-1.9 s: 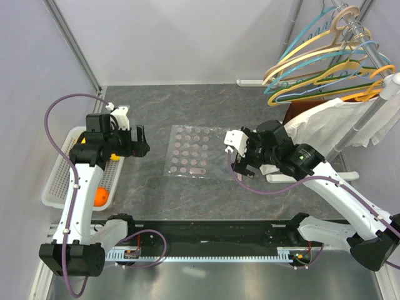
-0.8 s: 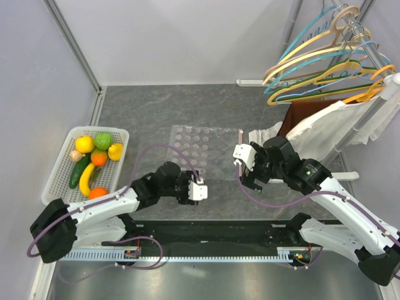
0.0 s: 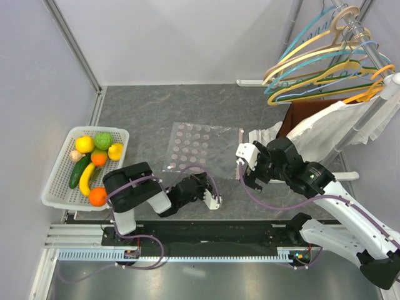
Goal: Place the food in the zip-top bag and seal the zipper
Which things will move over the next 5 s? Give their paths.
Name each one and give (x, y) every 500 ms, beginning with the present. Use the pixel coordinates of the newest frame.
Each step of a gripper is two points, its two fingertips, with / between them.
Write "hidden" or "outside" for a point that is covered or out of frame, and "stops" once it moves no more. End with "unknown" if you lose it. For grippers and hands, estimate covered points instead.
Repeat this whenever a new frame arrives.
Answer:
clear zip-top bag with pink dots: (204, 151) (197, 157) (190, 161) (188, 160) (189, 159) (194, 154) (202, 147) (196, 151) (195, 137) (197, 119) (201, 142)
robot's left gripper: (207, 173)/(207, 173) (202, 154)/(202, 154) (182, 154)/(182, 154) (182, 145)/(182, 145) (183, 144)/(183, 144) (183, 144)/(183, 144) (203, 118)/(204, 119) (158, 109)/(169, 108) (133, 130)/(145, 127) (172, 144)/(181, 144) (200, 151)/(208, 148)
robot's right gripper: (244, 180)/(252, 159) (240, 177)/(247, 154) (233, 175)/(238, 150) (229, 185)/(232, 164) (215, 186)/(217, 172) (214, 177)/(214, 177) (204, 152)/(204, 152) (196, 149)/(196, 149) (169, 137)/(169, 137) (198, 127)/(198, 127) (195, 142)/(195, 142)

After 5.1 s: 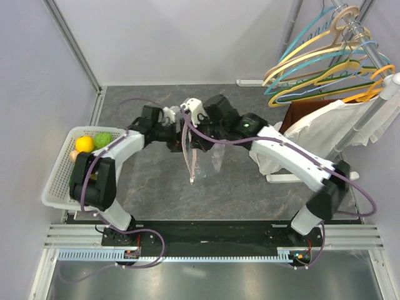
clear zip-top bag with pink dots: (202, 148) (199, 147) (188, 146) (191, 147) (203, 142) (206, 139) (204, 138) (202, 131) (206, 134) stops
robot's left gripper: (190, 149)/(199, 145) (156, 148)/(162, 143) (160, 149)/(165, 145) (153, 150)/(161, 146) (160, 150)/(167, 147) (172, 144)/(179, 144) (170, 141)/(170, 141) (162, 142)/(162, 142) (141, 130)/(157, 131) (86, 142)/(107, 142) (86, 144)/(103, 142)
robot's right gripper: (192, 145)/(192, 145) (177, 143)/(177, 143) (171, 148)/(171, 148) (169, 151)/(169, 151) (183, 141)/(183, 141) (181, 140)/(181, 140) (187, 141)/(187, 141) (198, 133)/(198, 133) stops

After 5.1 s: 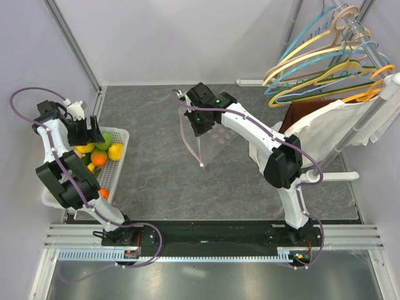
clear zip-top bag with pink dots: (207, 135) (207, 135) (207, 135) (207, 135) (205, 136) (201, 138) (198, 142) (195, 147) (191, 145) (193, 127) (194, 125)
round bumpy green fruit: (103, 141) (103, 141) (103, 141) (105, 135) (135, 130) (180, 142) (176, 139) (167, 138) (178, 149) (191, 134) (201, 144)
robot's left gripper: (87, 143)/(104, 141) (91, 142)/(107, 139) (95, 141)/(109, 138) (98, 141)/(109, 137) (129, 121)/(138, 125) (178, 136)/(182, 144) (172, 142)/(180, 147) (158, 134)/(170, 136) (152, 127)/(169, 133) (119, 121)/(138, 123) (97, 137)/(116, 140)
robot's right gripper: (197, 135)/(197, 135) (197, 135)/(197, 135) (197, 135)/(197, 135) (197, 135)/(197, 135) (192, 138)/(192, 138) (183, 143)/(183, 143) (184, 143)/(184, 143) (176, 145)/(176, 145) (178, 138)/(178, 138) (186, 116)/(186, 116) (193, 116)/(193, 116)

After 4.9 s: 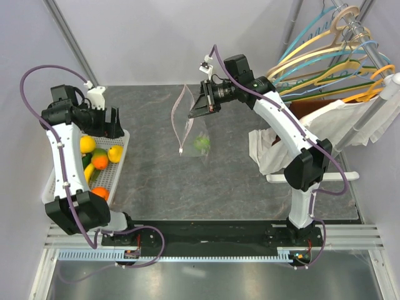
clear zip-top bag with pink dots: (191, 125) (198, 125) (200, 127) (200, 127) (200, 127) (199, 127) (192, 134) (190, 133) (186, 131) (194, 129) (196, 129)
green and orange mango: (100, 159) (100, 159) (100, 160) (100, 161) (107, 155) (145, 110) (187, 124) (180, 124) (173, 128) (191, 135) (196, 134)
robot's left gripper: (104, 131)/(123, 134) (87, 151)/(104, 151) (88, 156)/(105, 153) (91, 162)/(108, 158) (94, 158)/(106, 154) (132, 104)/(144, 109) (184, 121)/(192, 125) (175, 124)/(187, 126) (164, 120)/(183, 124) (127, 96)/(148, 100) (96, 147)/(112, 140)
robot's right gripper: (190, 116)/(190, 116) (196, 119)/(196, 119) (198, 123)/(198, 123) (198, 123)/(198, 123) (198, 123)/(198, 123) (198, 123)/(198, 123) (186, 129)/(186, 129) (185, 128)/(185, 128) (183, 127)/(183, 127) (190, 121)/(190, 121) (192, 122)/(192, 122)

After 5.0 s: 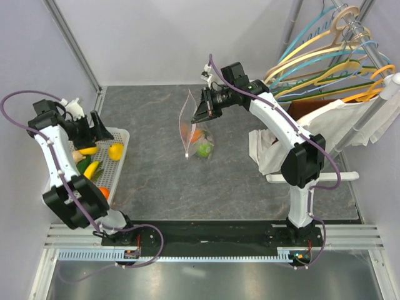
clear zip-top bag with pink dots: (196, 129) (196, 129) (198, 130) (198, 130) (198, 130) (198, 130) (194, 133) (189, 136) (187, 137) (184, 135) (188, 135)
round bumpy green fruit: (204, 149) (204, 149) (204, 149) (204, 149) (204, 149) (204, 149) (202, 149) (201, 150) (201, 150) (201, 152) (202, 159)
green and orange mango: (196, 134) (196, 134) (197, 136) (197, 136) (197, 136) (197, 136) (195, 137) (193, 138) (192, 138) (194, 139) (197, 142)
yellow lemon-like fruit: (116, 151) (116, 151) (116, 151) (116, 151) (115, 151) (112, 148) (114, 132) (146, 124) (176, 131) (164, 126) (186, 143)
robot's left gripper: (97, 144)/(113, 137) (95, 151)/(112, 144) (102, 153)/(118, 147) (104, 147)/(119, 142) (105, 150)/(121, 145) (106, 150)/(118, 146) (99, 128)/(111, 125) (144, 114)/(154, 116) (171, 126)/(180, 128) (157, 122)/(169, 122) (154, 107)/(174, 111)
robot's right gripper: (192, 122)/(192, 122) (193, 122)/(193, 122) (196, 124)/(196, 124) (196, 124)/(196, 124) (195, 124)/(195, 124) (195, 124)/(195, 124) (194, 125)/(194, 125) (177, 138)/(177, 138) (177, 135)/(177, 135) (179, 131)/(179, 131) (179, 127)/(179, 127)

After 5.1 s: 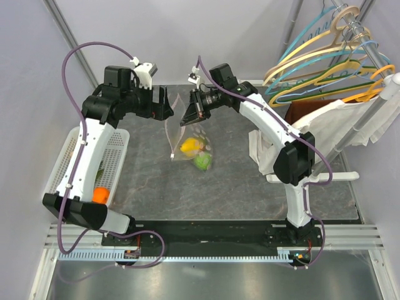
round orange: (99, 196) (99, 196) (100, 196) (101, 194) (102, 191) (100, 187) (98, 182) (98, 183) (98, 185) (100, 184) (97, 156)
robot's left gripper: (153, 108)/(173, 112) (92, 135)/(114, 134) (101, 186)/(121, 188) (94, 188)/(115, 190) (95, 166)/(114, 168) (84, 180)/(104, 179) (88, 184)/(107, 182) (93, 179)/(108, 179) (89, 177)/(108, 177) (92, 189)/(110, 189) (94, 142)/(110, 145)

